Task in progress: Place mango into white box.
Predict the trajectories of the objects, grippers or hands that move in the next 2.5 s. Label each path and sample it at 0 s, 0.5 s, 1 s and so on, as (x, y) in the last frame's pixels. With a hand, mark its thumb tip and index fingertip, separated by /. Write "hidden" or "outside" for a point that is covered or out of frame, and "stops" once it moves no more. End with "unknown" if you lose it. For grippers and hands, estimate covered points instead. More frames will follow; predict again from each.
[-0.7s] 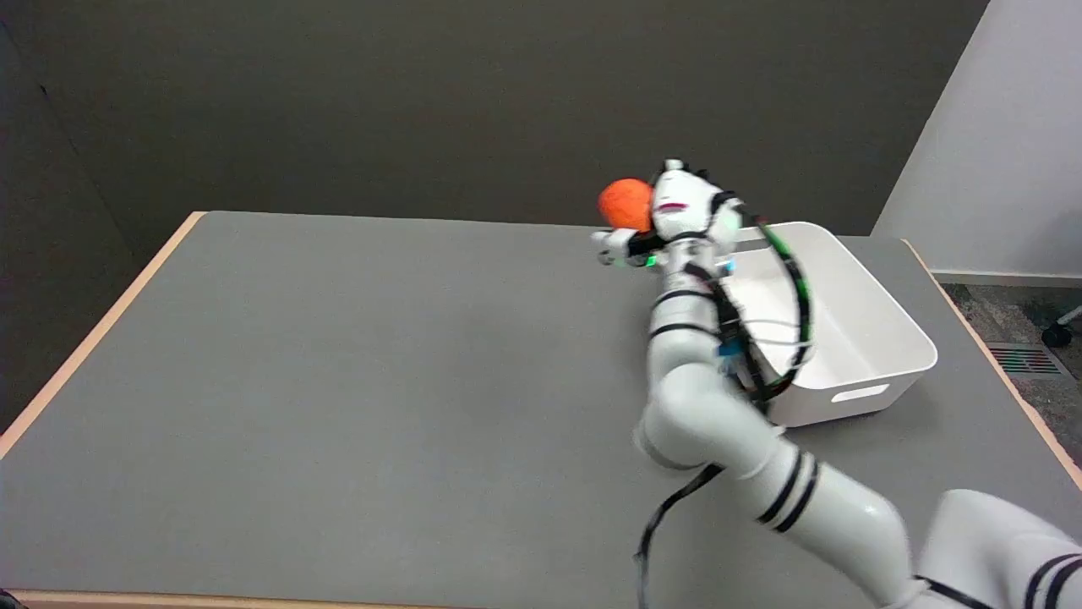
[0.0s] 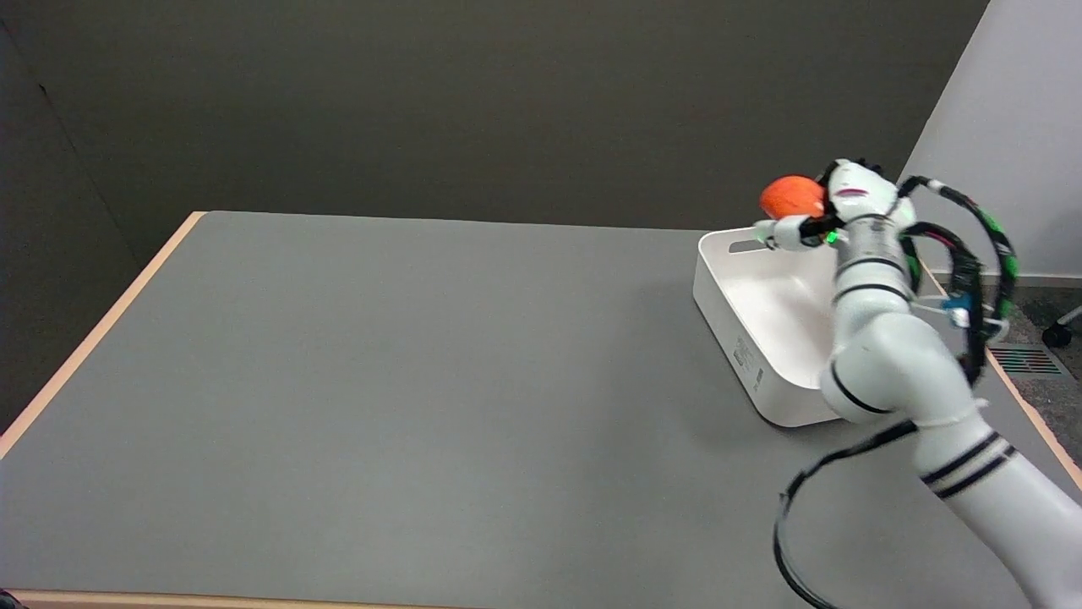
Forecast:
orange mango: (796, 201) (815, 241) (805, 275) (810, 313) (827, 360) (820, 360)
white five-fingered robot hand: (761, 228)/(813, 196) (780, 270)/(831, 235) (772, 290)/(827, 256) (762, 276)/(828, 242) (751, 241)/(812, 202) (746, 188)/(786, 144)

